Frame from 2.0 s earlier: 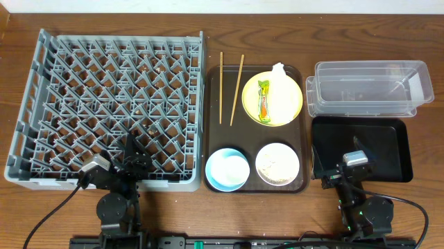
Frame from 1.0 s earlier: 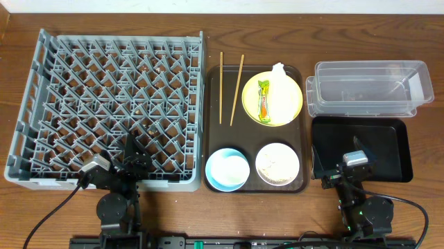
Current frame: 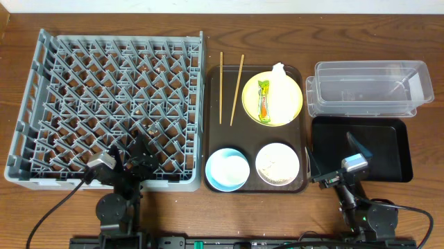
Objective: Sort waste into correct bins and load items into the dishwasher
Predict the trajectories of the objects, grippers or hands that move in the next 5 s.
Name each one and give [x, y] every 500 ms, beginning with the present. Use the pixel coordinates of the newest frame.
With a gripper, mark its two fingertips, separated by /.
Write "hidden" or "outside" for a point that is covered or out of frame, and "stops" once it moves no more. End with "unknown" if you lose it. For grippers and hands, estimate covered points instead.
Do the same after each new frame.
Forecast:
white paper napkin: [280, 94] [280, 94] [280, 94] [280, 94] [280, 94] [308, 71] [346, 91] [355, 97] stops
green and orange snack wrapper: [264, 101] [264, 101] [264, 101] [264, 101] [264, 101] [264, 101] [264, 101] [264, 101] [271, 99] [307, 89] [355, 90]
robot's left gripper: [116, 146]/[139, 133] [114, 126]/[142, 109] [125, 115]/[153, 96] stops
robot's right gripper: [308, 146]/[346, 133] [308, 127]/[345, 114] [282, 86]/[312, 74] [274, 93]/[294, 91] [283, 98]/[283, 98] [322, 68]/[322, 68] [356, 74]/[364, 87] [280, 73]/[298, 75] [264, 101]/[271, 100] [294, 78]/[294, 78] [360, 81]/[365, 89]

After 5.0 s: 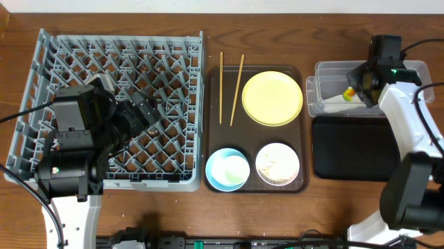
green and orange snack wrapper: [355, 90] [345, 92] [343, 88] [343, 88] [343, 88] hidden hidden hidden hidden hidden [343, 88]
white cup: [231, 169] [231, 169] [231, 169] [235, 158] [241, 145] [240, 122] [234, 109] [228, 113] [221, 108] [177, 109] [138, 131]
robot's left gripper: [126, 118]/[153, 99] [127, 125]/[155, 106] [127, 125]/[155, 106] [127, 127]/[155, 108] [127, 127]/[155, 108] [164, 103]/[186, 91] [212, 101]/[221, 104] [226, 112]/[232, 117] [224, 107]/[231, 111] [160, 124]/[177, 112] [125, 148]/[145, 132]
robot's right gripper: [360, 81]/[365, 89] [317, 75]/[334, 83] [247, 150]/[260, 143] [245, 164]/[249, 161] [251, 161]/[251, 161] [258, 86]/[258, 86] [244, 98]/[244, 98] [235, 96]/[235, 96] [231, 104]/[231, 86] [267, 90]/[281, 87] [257, 121]/[282, 114]

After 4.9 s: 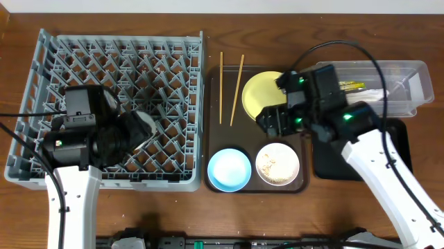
white cup: [138, 130] [138, 137] [131, 148] [125, 160] [132, 164] stops
white bowl: [277, 164] [277, 164] [277, 164] [277, 164] [277, 164] [277, 164] [277, 164] [277, 164] [279, 164] [282, 158] [285, 155]
rice and food scraps: [275, 167] [275, 167] [275, 167] [275, 167] [275, 167] [275, 167] [275, 167] [275, 167] [277, 166] [281, 161] [284, 158]
robot's left gripper: [128, 144]/[147, 129] [125, 152]/[145, 136] [113, 163]/[132, 145] [114, 174]/[132, 156] [120, 177]/[141, 154] [127, 144]/[152, 126] [169, 116]/[198, 115] [175, 115]/[207, 113] [175, 117]/[207, 115] stops
robot's right gripper: [258, 119]/[283, 113] [259, 118]/[286, 111] [259, 118]/[286, 110] [260, 117]/[286, 110] [260, 117]/[286, 110] [266, 114]/[291, 109] [268, 112]/[288, 110] [272, 130]/[288, 129] [257, 155]/[265, 155] [262, 155]/[265, 156] [263, 155]/[266, 155]

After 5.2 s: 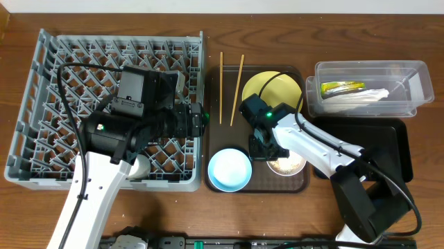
white bowl: [286, 155] [304, 138] [337, 125] [348, 130] [348, 126] [348, 129] [349, 132] [348, 131] [347, 129] [341, 130] [307, 144]
rice and food scraps: [284, 158] [289, 149] hidden [348, 154] stops
robot's right gripper: [265, 156]/[265, 156] [282, 126]/[282, 126] [325, 118]/[325, 118] [348, 121]/[348, 121] [348, 120]/[348, 120] [347, 122]/[347, 122] [347, 125]/[347, 125] [348, 125]/[348, 125] [347, 123]/[347, 123] [341, 124]/[341, 124] [294, 141]/[294, 141]

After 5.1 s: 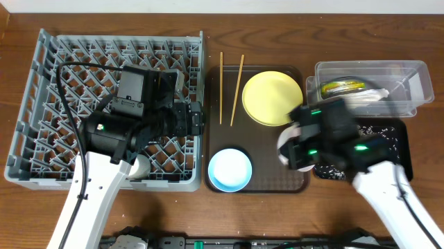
white bowl: [298, 148] [284, 158] [283, 152] stops
wooden chopstick: [237, 90] [237, 90] [237, 90] [237, 90] [237, 90] [235, 91] [218, 89] [192, 98] [190, 111] [190, 111] hidden
robot's left gripper: [173, 117]/[206, 115] [174, 114]/[206, 113] [199, 97]/[227, 98] [225, 85]/[239, 86] [229, 92]/[238, 94] [234, 97]/[235, 97] [219, 86]/[221, 86] [185, 101]/[192, 102] [193, 76]/[213, 77] [218, 79]/[233, 81] [218, 91]/[226, 93]
robot's right gripper: [280, 152]/[280, 152] [267, 161]/[275, 159] [296, 100]/[316, 101] [318, 102]/[337, 108] stops

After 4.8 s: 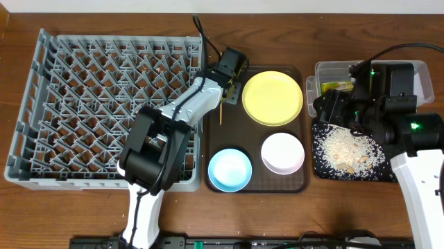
wooden chopstick: [221, 88] [227, 90] [218, 96] [197, 106] [189, 116] [190, 115] [190, 115] hidden [190, 115] stops
robot's left gripper: [216, 89]/[226, 91] [226, 94]/[227, 95] [217, 82]/[219, 83] [185, 104]/[187, 104] [184, 118]/[187, 118] [180, 117]/[190, 117] [209, 99]/[227, 100] [229, 111]/[248, 114] [250, 131]/[268, 136] [257, 150]/[267, 153] [257, 148]/[258, 148]
robot's right gripper: [316, 102]/[336, 108] [316, 102]/[336, 108] [316, 103]/[336, 108] [316, 103]/[336, 108] [316, 103]/[336, 108] [316, 103]/[336, 108] [311, 103]/[341, 110] [311, 104]/[341, 111] [365, 102]/[393, 126] [371, 106]/[399, 132] [371, 106]/[399, 132]

